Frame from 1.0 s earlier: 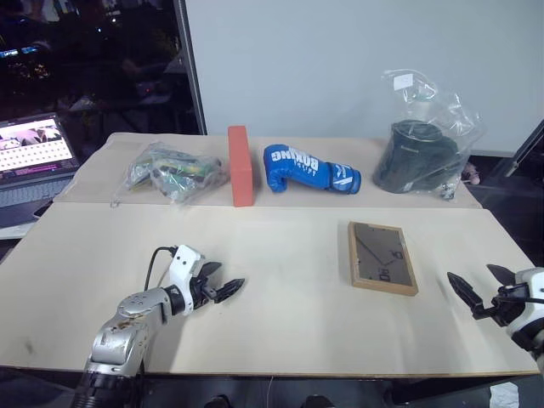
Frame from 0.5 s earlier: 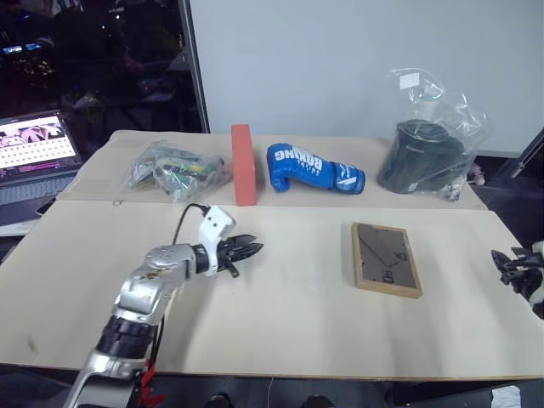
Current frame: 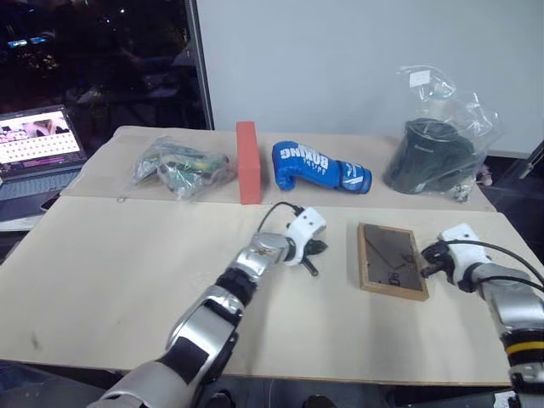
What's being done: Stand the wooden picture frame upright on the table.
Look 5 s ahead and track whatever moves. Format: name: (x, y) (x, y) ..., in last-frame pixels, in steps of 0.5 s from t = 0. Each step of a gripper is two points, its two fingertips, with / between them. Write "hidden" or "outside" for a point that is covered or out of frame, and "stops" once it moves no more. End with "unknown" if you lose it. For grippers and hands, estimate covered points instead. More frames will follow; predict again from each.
wooden picture frame: (393, 262) (373, 258) (299, 265) (278, 271) (273, 275) (267, 280) (271, 276) (275, 271) (279, 265) (284, 259) (289, 252)
left gripper: (326, 244)/(328, 247) (337, 253)/(339, 256) (279, 260)/(280, 263) (241, 266)/(243, 268) (212, 271)/(214, 271) (183, 276)/(184, 275) (244, 305)/(256, 291) (267, 299)/(278, 286) (271, 289)/(281, 281) (274, 283)/(283, 276) (277, 278)/(285, 271)
right gripper: (422, 251)/(421, 253) (398, 250)/(396, 253) (325, 263)/(323, 267) (310, 273)/(309, 276) (308, 282)/(306, 285) (306, 292)/(304, 294) (302, 292)/(300, 295) (305, 292)/(303, 295) (306, 282)/(302, 288) (303, 260)/(294, 272) (300, 237)/(285, 255)

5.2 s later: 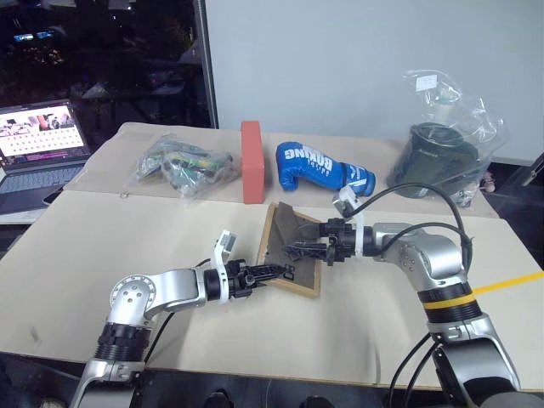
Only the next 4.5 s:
wooden picture frame: (291, 250) (293, 246) (300, 237) (304, 232) (302, 233) (303, 225) (318, 210) (322, 209) (319, 218) (316, 227)
left gripper: (278, 275)/(286, 269) (277, 269)/(286, 262) (282, 263)/(291, 254) (285, 263)/(296, 250) (275, 263)/(288, 247) (230, 228)/(235, 224) (218, 213)/(231, 218) (213, 214)/(231, 222) (212, 225)/(234, 232) (211, 235)/(237, 243)
right gripper: (298, 228)/(281, 249) (320, 229)/(310, 260) (343, 209)/(331, 241) (347, 198)/(337, 226) (328, 207)/(329, 228) (332, 204)/(332, 225) (330, 217)/(327, 226) (340, 237)/(335, 245) (359, 261)/(352, 277) (377, 285)/(368, 309)

